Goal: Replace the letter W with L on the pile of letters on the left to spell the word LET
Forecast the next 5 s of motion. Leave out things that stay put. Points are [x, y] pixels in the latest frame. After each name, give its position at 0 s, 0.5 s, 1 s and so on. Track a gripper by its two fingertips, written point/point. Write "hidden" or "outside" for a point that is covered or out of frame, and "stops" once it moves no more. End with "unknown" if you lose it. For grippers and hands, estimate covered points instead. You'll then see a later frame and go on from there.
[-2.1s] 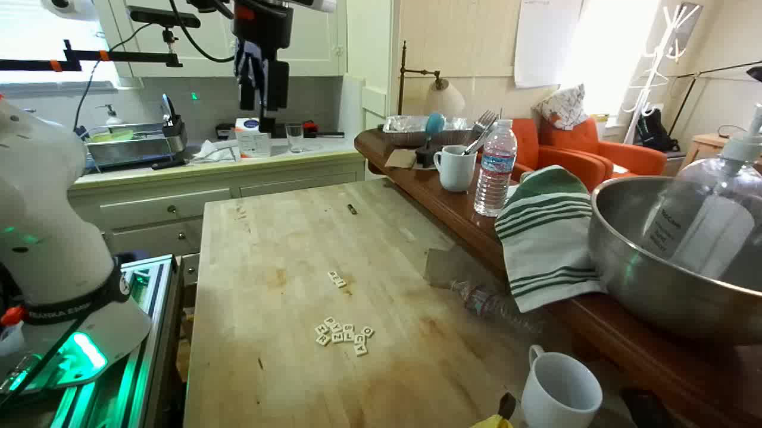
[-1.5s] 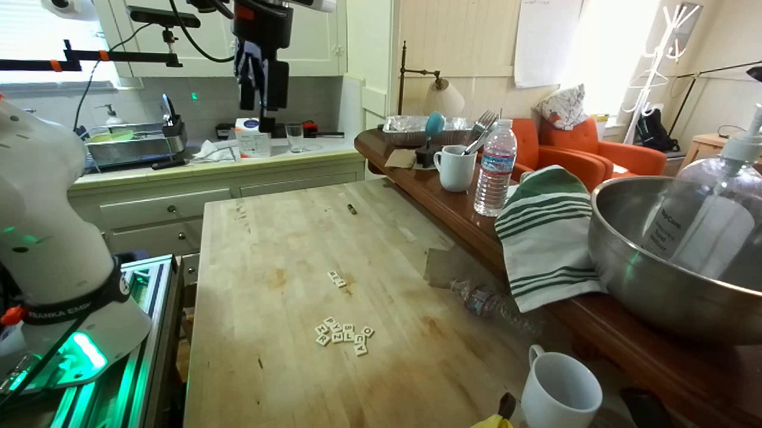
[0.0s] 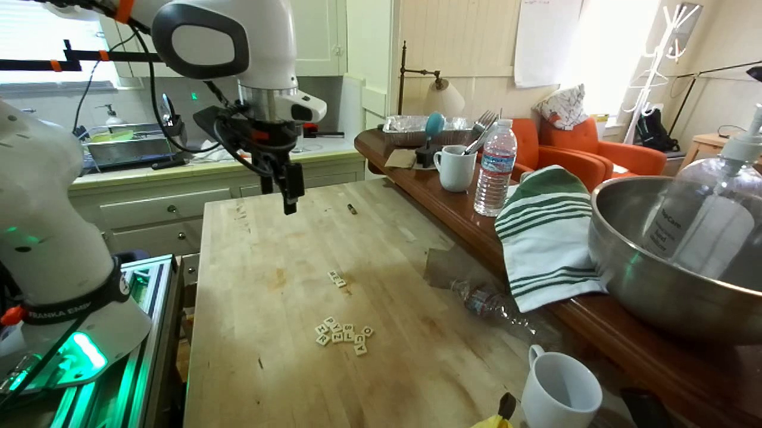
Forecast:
letter tile L: [349, 336] [349, 336] [349, 336] [349, 336] [349, 336] [349, 336] [349, 336] [349, 336] [352, 336] [355, 335] [364, 325]
gripper: [290, 213]/[268, 195] [304, 217]/[282, 200] [321, 221]/[303, 203] [332, 257]/[321, 235] [330, 287]/[327, 269] [343, 306]/[343, 304] [348, 321]/[347, 320] [346, 331]/[346, 331] [350, 337]/[350, 336] [356, 335]/[355, 335] [365, 323]/[365, 323]

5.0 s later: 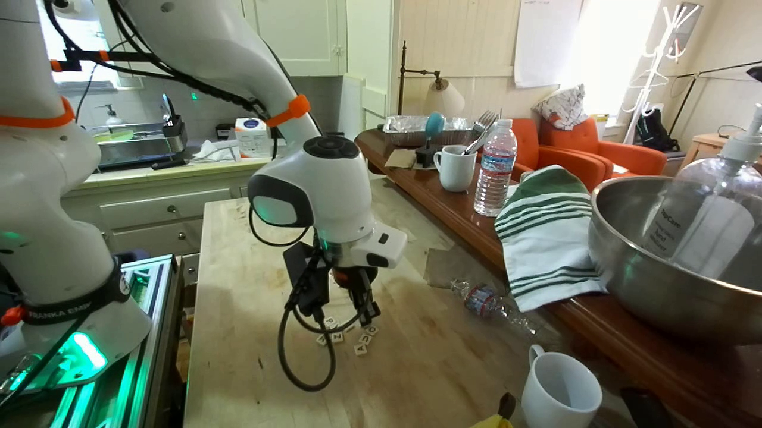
letter tile L: [364, 325] [366, 317] [354, 311] [336, 304] [328, 298] [326, 296] [323, 294] stops
gripper: [365, 323]/[365, 323] [367, 316]/[367, 316] [354, 312]/[354, 311] [334, 304]/[334, 304] [329, 298]/[329, 298] [329, 294]/[329, 294] [320, 293]/[320, 293] [321, 278]/[321, 278] [320, 263]/[320, 263] stops

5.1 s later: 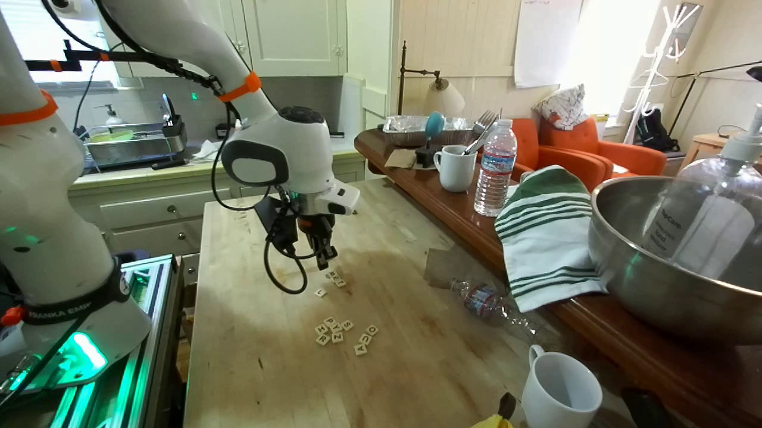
letter tile W: [333, 275] [333, 275] [333, 275] [335, 275] [337, 275] [337, 275] [339, 275] [346, 274] [357, 275] [363, 284] [369, 293]
gripper: [323, 267]/[323, 267] [326, 271]/[326, 271] [329, 270]/[329, 270] [333, 269]/[333, 268] [334, 266]/[334, 266] [338, 265]/[338, 265] [338, 267]/[338, 267] [347, 268]/[347, 268] [364, 270]/[364, 270] [371, 276]/[371, 276] [374, 288]/[374, 288]

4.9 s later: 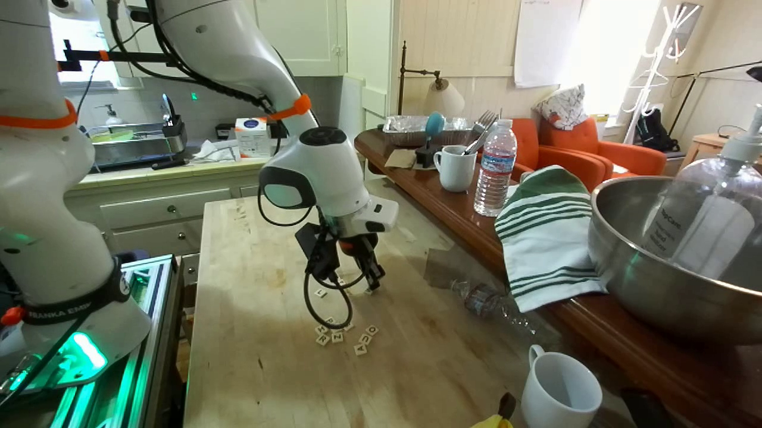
letter tile W: [369, 291] [365, 307] [352, 322] [348, 327] stops
gripper: [374, 286]/[374, 286] [370, 302]/[370, 302] [356, 320]/[356, 320] [358, 308]/[358, 307] [343, 295]/[343, 295] [331, 290]/[330, 290] [326, 290]/[326, 290] [324, 293]/[324, 293] [324, 292]/[324, 292] [324, 286]/[324, 286] [325, 280]/[325, 280]

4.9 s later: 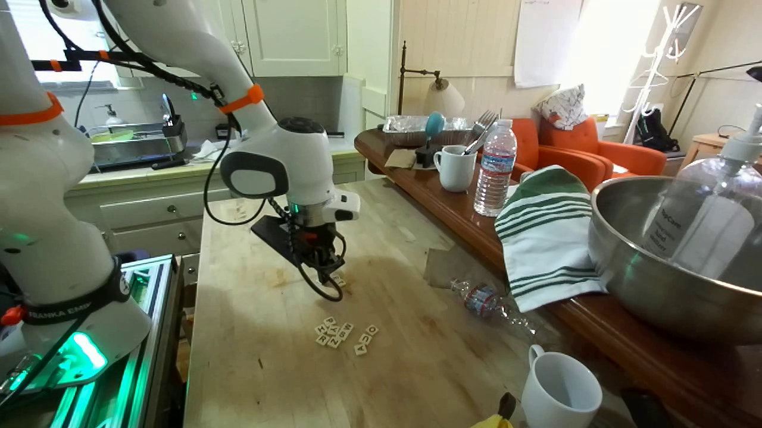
gripper: [325, 281]/[325, 280] [326, 275]/[326, 275] [331, 272]/[331, 272] [334, 272]/[334, 272] [336, 273]/[336, 273] [337, 275]/[337, 275] [337, 275]/[337, 275] [337, 275]/[336, 275] [335, 271]/[335, 271] [336, 269]/[336, 269] [337, 265]/[337, 264]

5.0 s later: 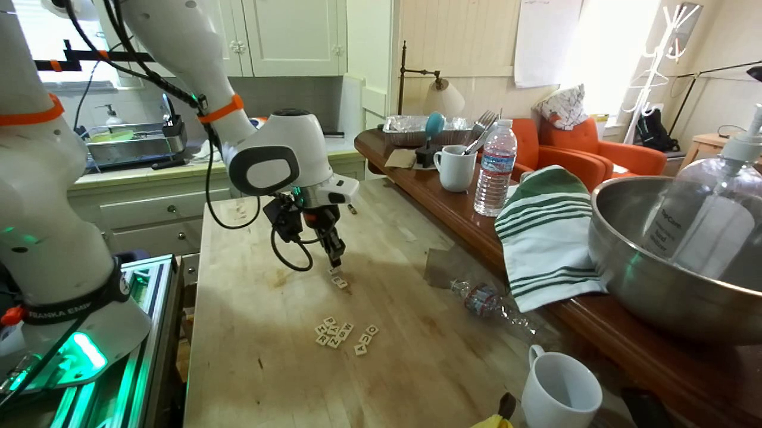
gripper: [337, 265]/[337, 264] [334, 267]/[334, 267] [334, 267]/[334, 267] [335, 270]/[335, 270] [335, 273]/[335, 273] [335, 275]/[335, 275] [333, 276]/[333, 276] stops

